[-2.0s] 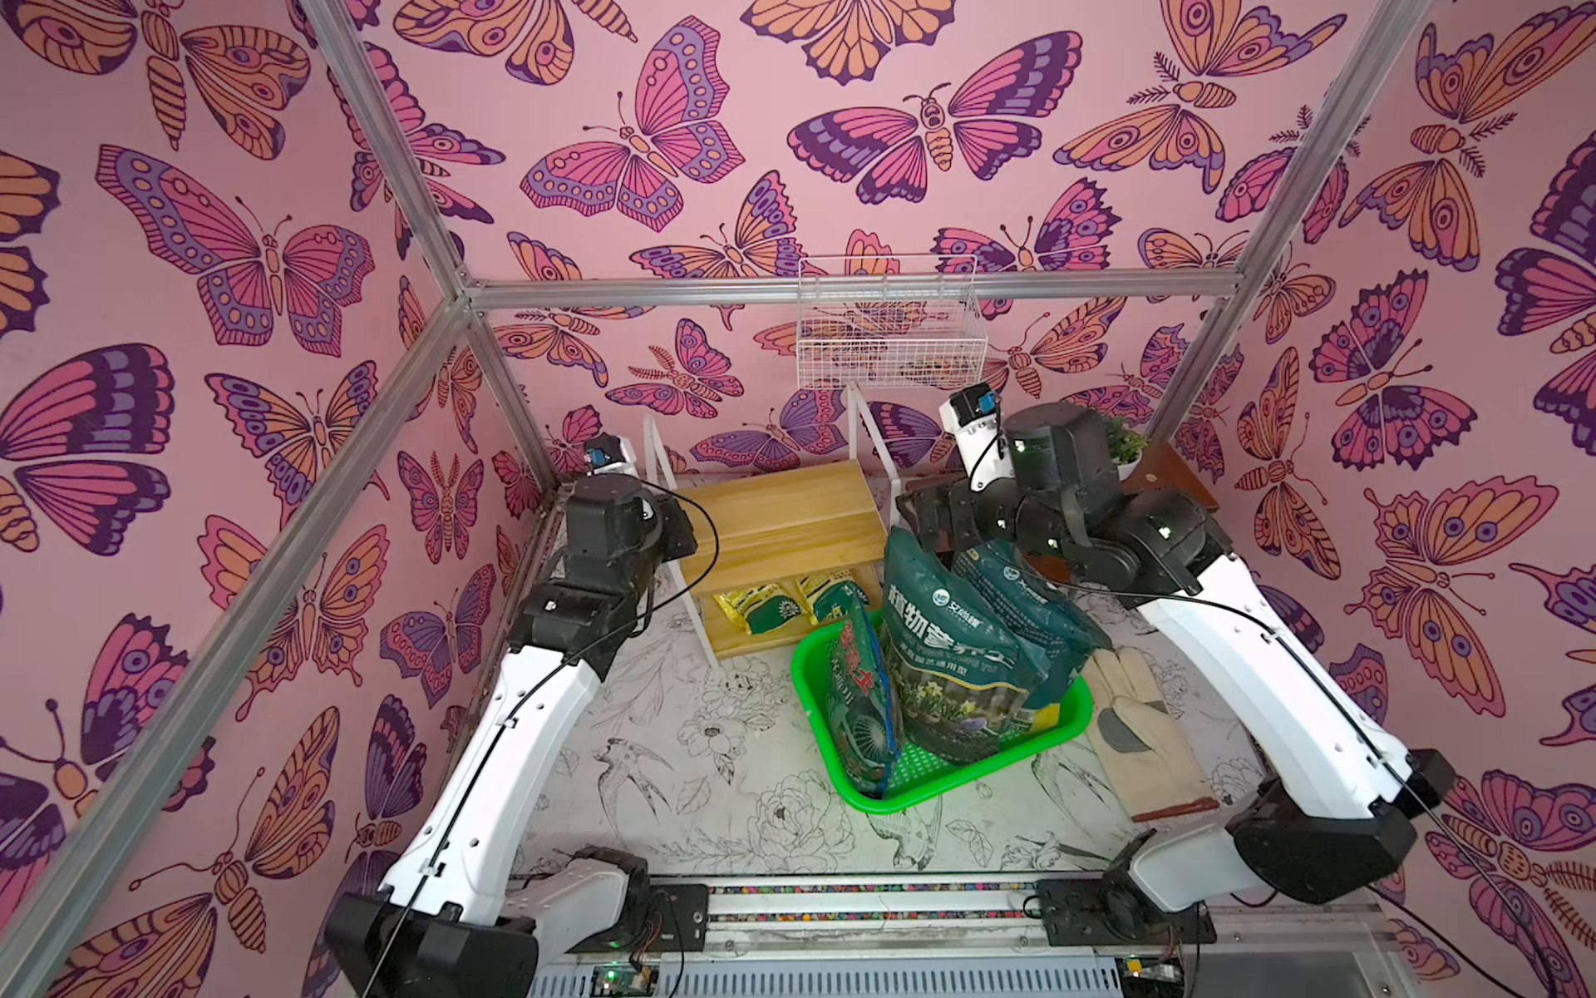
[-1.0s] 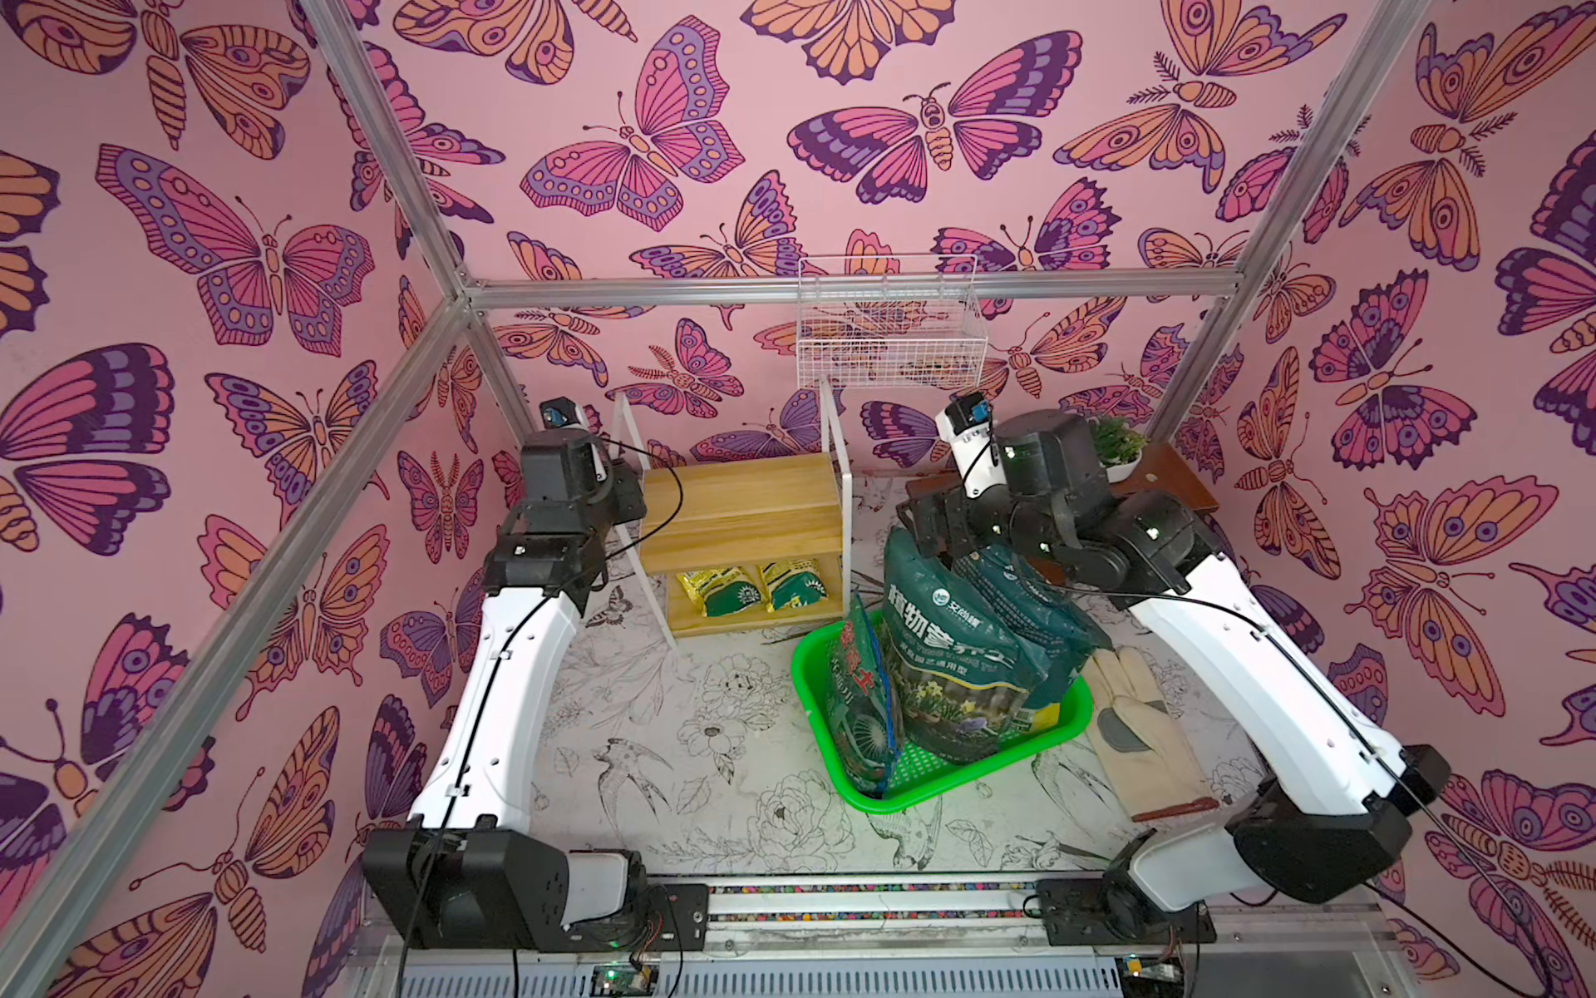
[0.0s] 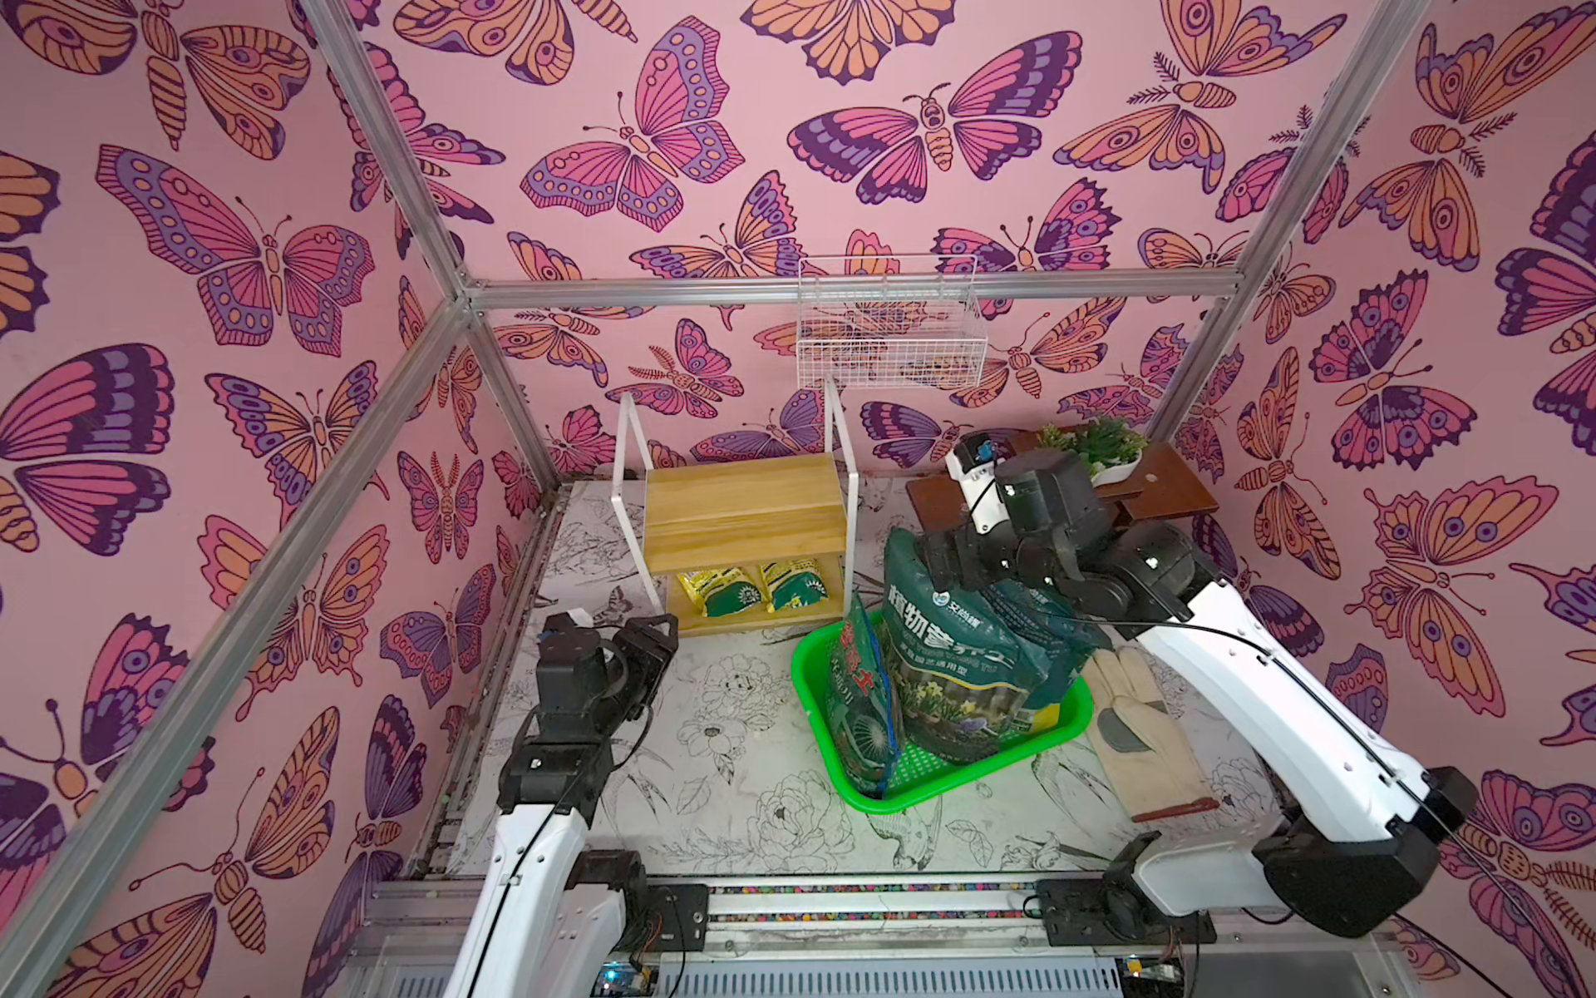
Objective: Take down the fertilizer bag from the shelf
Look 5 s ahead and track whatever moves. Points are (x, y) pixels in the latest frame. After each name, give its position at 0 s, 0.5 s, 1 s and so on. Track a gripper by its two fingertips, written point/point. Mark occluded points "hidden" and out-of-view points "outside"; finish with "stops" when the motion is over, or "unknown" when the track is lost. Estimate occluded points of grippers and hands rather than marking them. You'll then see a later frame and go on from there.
small yellow-green fertilizer bag: (721, 591) (721, 591) (721, 591) (721, 591) (720, 592) (716, 600) (723, 611) (762, 607) (782, 595) stops
robot's left gripper: (658, 650)/(673, 617) (682, 649)/(685, 624) (700, 627)/(704, 601) (713, 622)/(716, 599) (711, 604)/(711, 603) (714, 590)/(714, 589) (718, 596)/(718, 595) (754, 582)/(755, 581) (776, 578)/(776, 576) stops
robot's right gripper: (916, 547)/(982, 521) (934, 541)/(1004, 518) (946, 541)/(1017, 518) (947, 543)/(1019, 519) (948, 546)/(1020, 522) (948, 558)/(1018, 528) (944, 563)/(1009, 531) (898, 611)/(947, 557) (819, 647)/(851, 590) (784, 626)/(814, 578) (778, 609)/(791, 590)

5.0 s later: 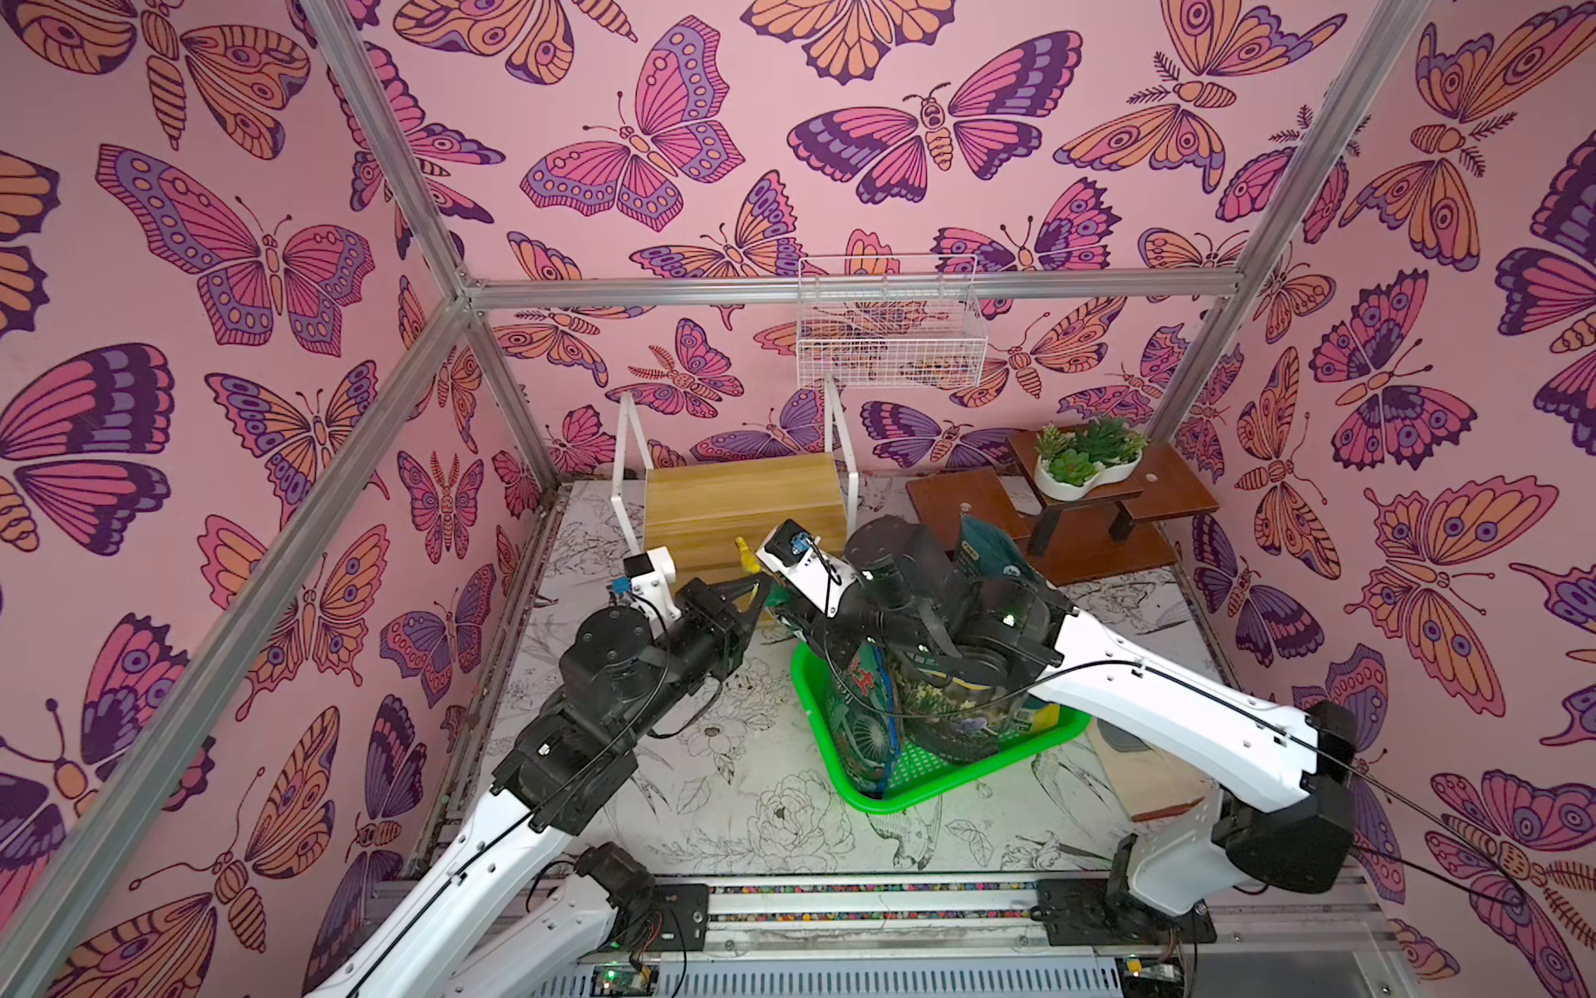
small yellow-green fertilizer bag: (781, 589) (790, 599) (823, 594) (935, 616) (952, 689) (933, 720) (916, 735) stops
robot's left gripper: (768, 579)/(768, 578) (765, 592)/(772, 552) (724, 596)/(747, 552) (731, 612)/(764, 567) (733, 612)/(766, 568) (732, 611)/(765, 568) (730, 611)/(762, 567) (728, 610)/(761, 567) (708, 620)/(746, 578) (727, 664)/(747, 639) (766, 621)/(780, 600)
robot's right gripper: (778, 609)/(789, 591) (792, 597)/(793, 596) (840, 591)/(841, 589) (971, 619)/(972, 617) (972, 692)/(973, 690) (949, 716)/(950, 714) (928, 723)/(930, 722) (910, 734)/(925, 717) (928, 651)/(959, 620) (937, 631)/(972, 600) (937, 627)/(973, 597)

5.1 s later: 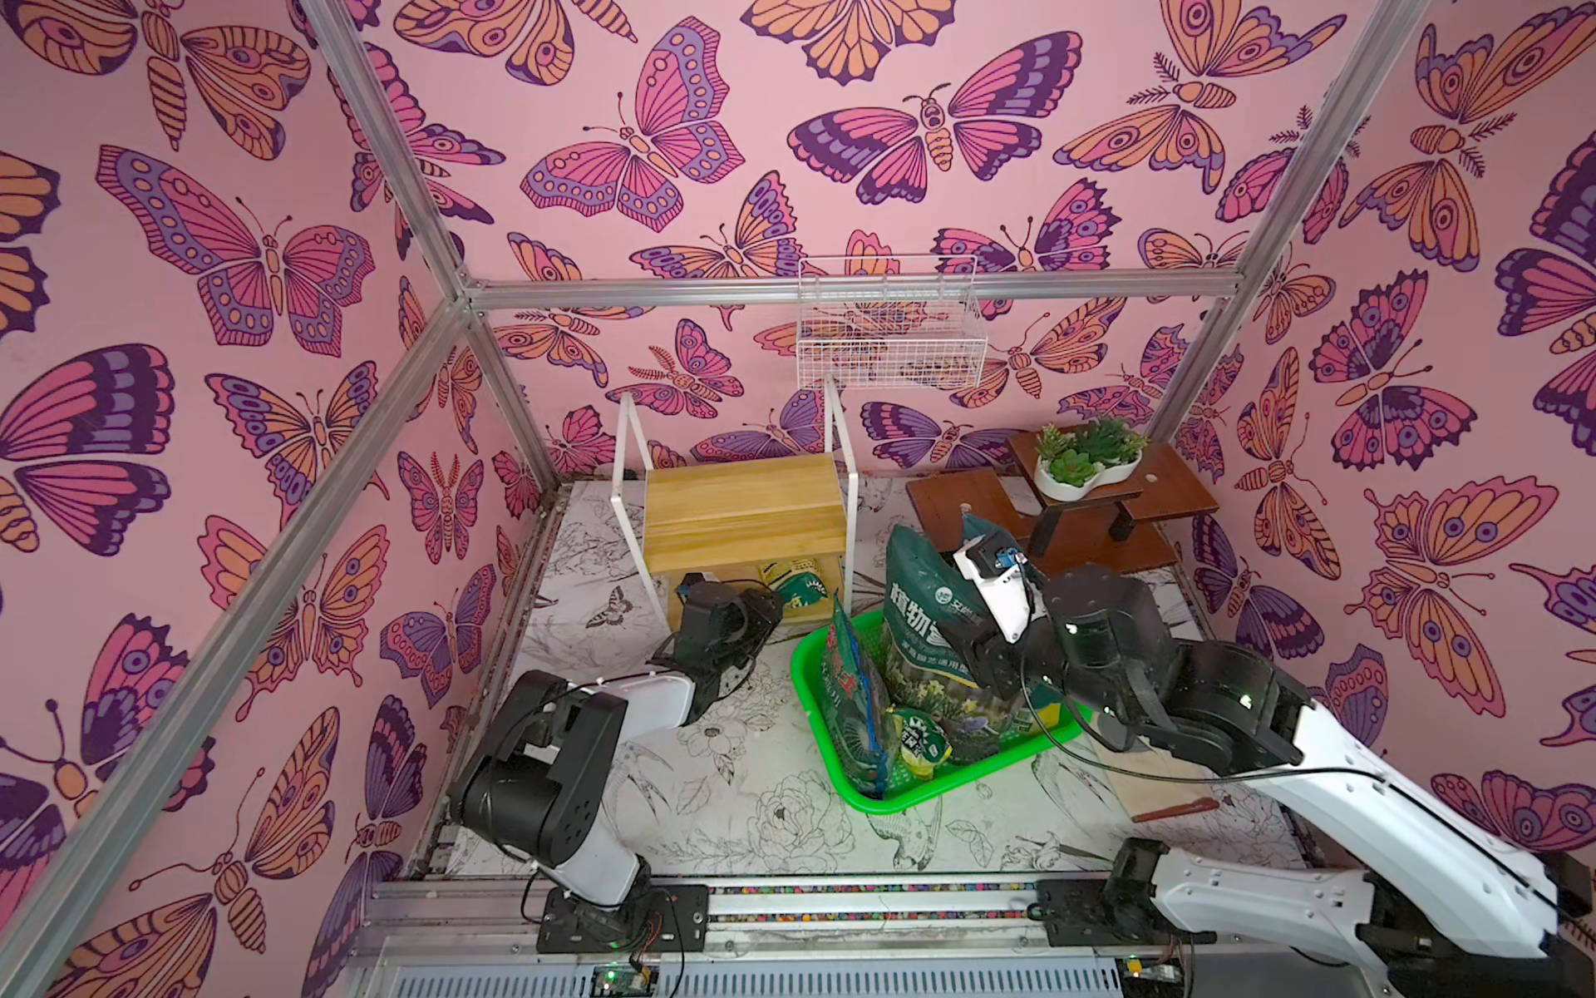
small yellow-green fertilizer bag: (793, 584) (793, 584) (794, 584) (795, 585) (786, 592) (766, 599) (758, 593) (775, 579) (803, 567) (833, 590) (834, 598)
robot's left gripper: (768, 617)/(782, 597) (770, 619)/(780, 604) (771, 603)/(780, 591) (777, 595)/(777, 594) (766, 600)/(767, 599) (744, 585)/(745, 584) (734, 591)/(734, 590) (747, 537)/(748, 536) (784, 541)/(784, 541) (831, 562)/(832, 561) (837, 564)/(837, 562)
robot's right gripper: (939, 627)/(975, 597) (939, 629)/(975, 599) (936, 633)/(971, 603) (936, 633)/(971, 603) (928, 632)/(963, 603) (923, 631)/(958, 601) (911, 636)/(944, 603) (876, 634)/(913, 585) (849, 634)/(884, 571) (837, 616)/(866, 567) (849, 596)/(857, 583)

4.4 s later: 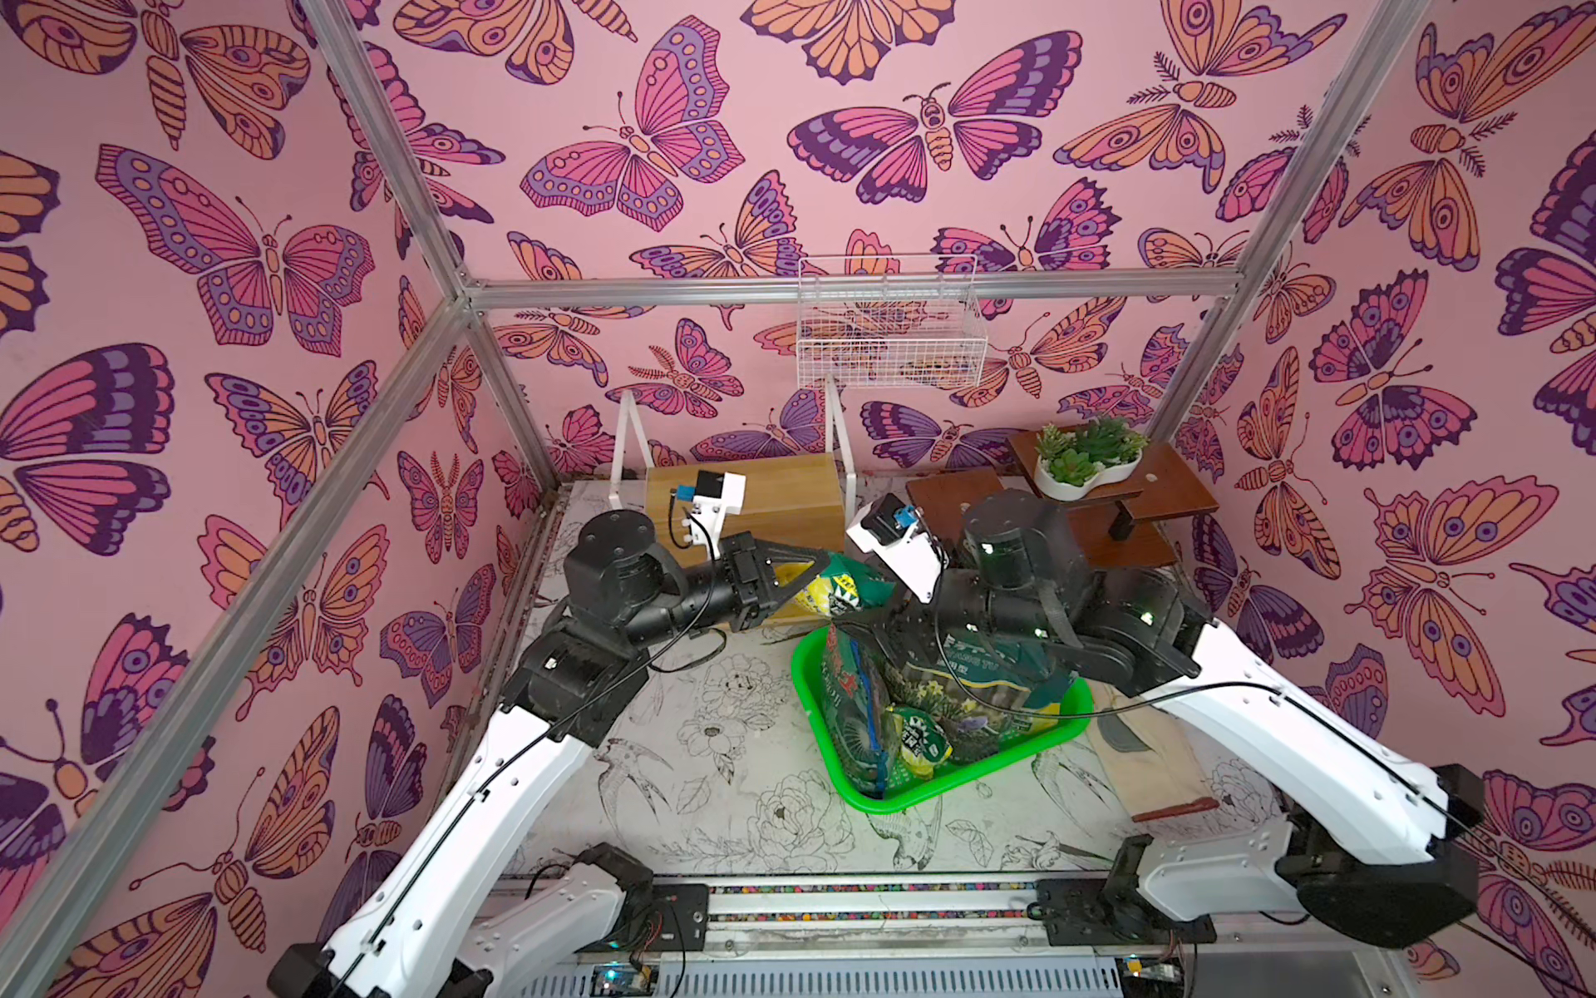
small yellow-green fertilizer bag: (833, 589) (834, 597) (840, 605) (884, 638) (932, 677) (966, 710) (945, 719) (926, 719) stops
robot's left gripper: (827, 560)/(827, 559) (837, 563)/(837, 563) (784, 560)/(811, 533) (734, 565)/(774, 533) (745, 568)/(786, 534) (750, 569)/(791, 535) (745, 568)/(785, 535) (742, 570)/(782, 537) (737, 573)/(778, 540) (725, 573)/(771, 543) (650, 572)/(707, 540)
robot's right gripper: (835, 622)/(867, 568) (848, 597)/(857, 582) (856, 604)/(861, 596) (956, 621)/(961, 614) (980, 678)/(986, 672) (980, 704)/(986, 698) (945, 714)/(950, 709) (927, 719)/(932, 715) (919, 724)/(924, 719) (920, 677)/(946, 655) (1022, 607)/(1061, 592)

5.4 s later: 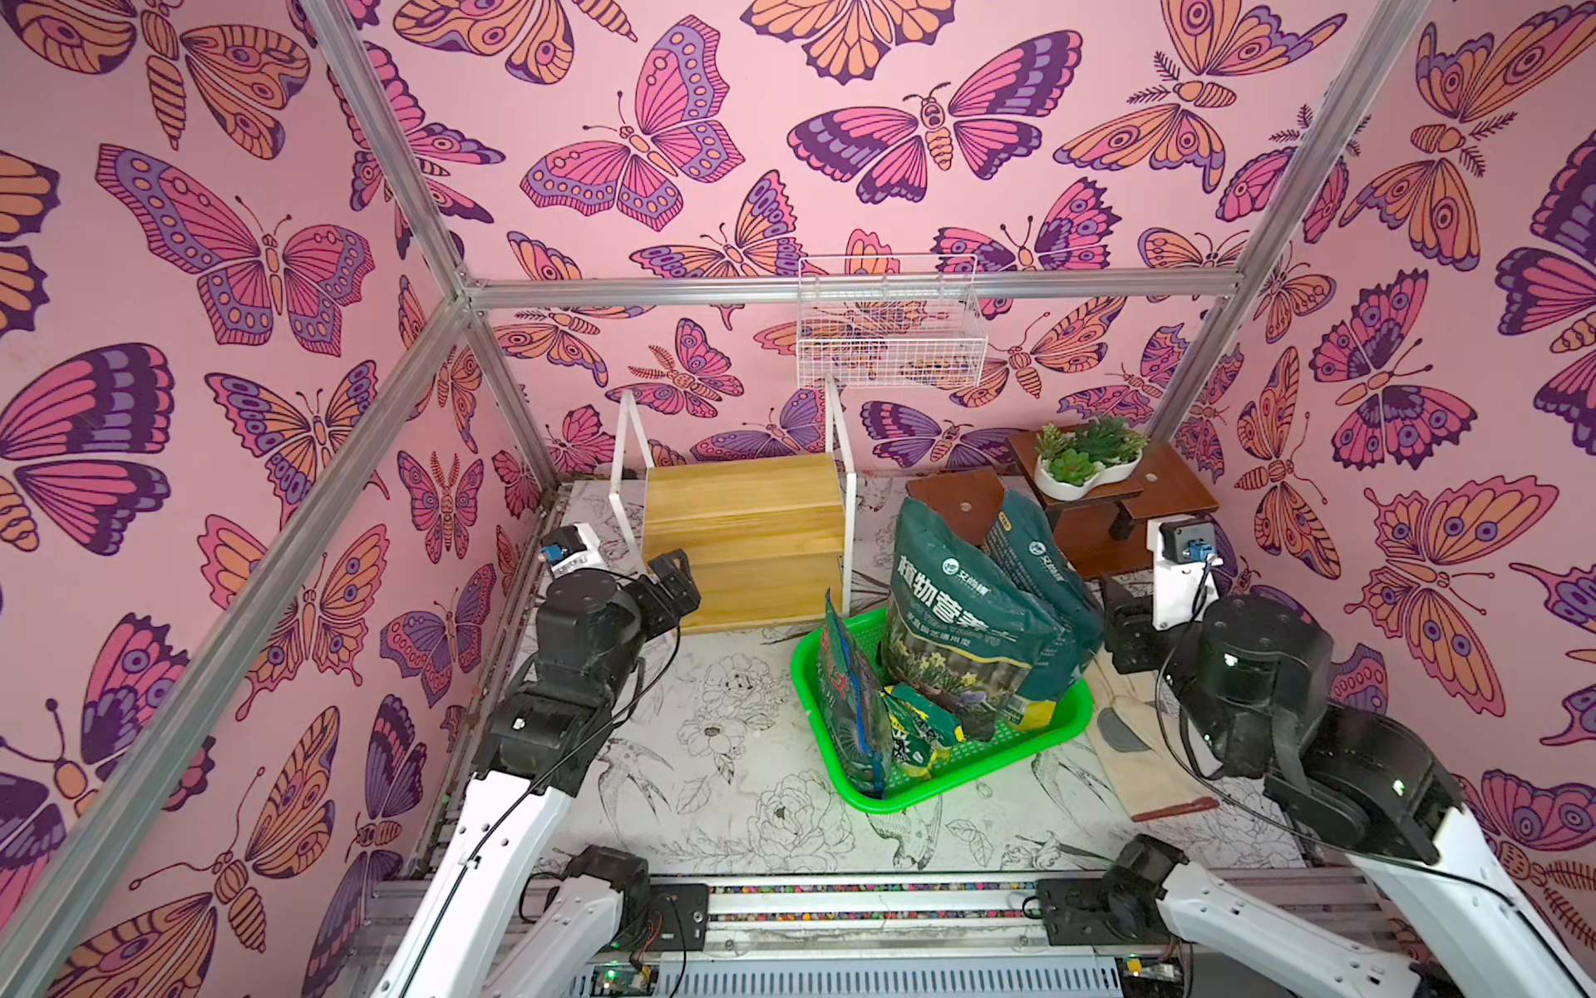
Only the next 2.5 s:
robot's left gripper: (621, 587)/(682, 554) (572, 620)/(635, 582) (565, 653)/(627, 621) (587, 636)/(649, 615) stops
robot's right gripper: (1098, 576)/(1151, 567) (1146, 589)/(1203, 602) (1133, 642)/(1191, 668) (1094, 612)/(1156, 632) (1061, 609)/(1122, 617) (1061, 609)/(1121, 617)

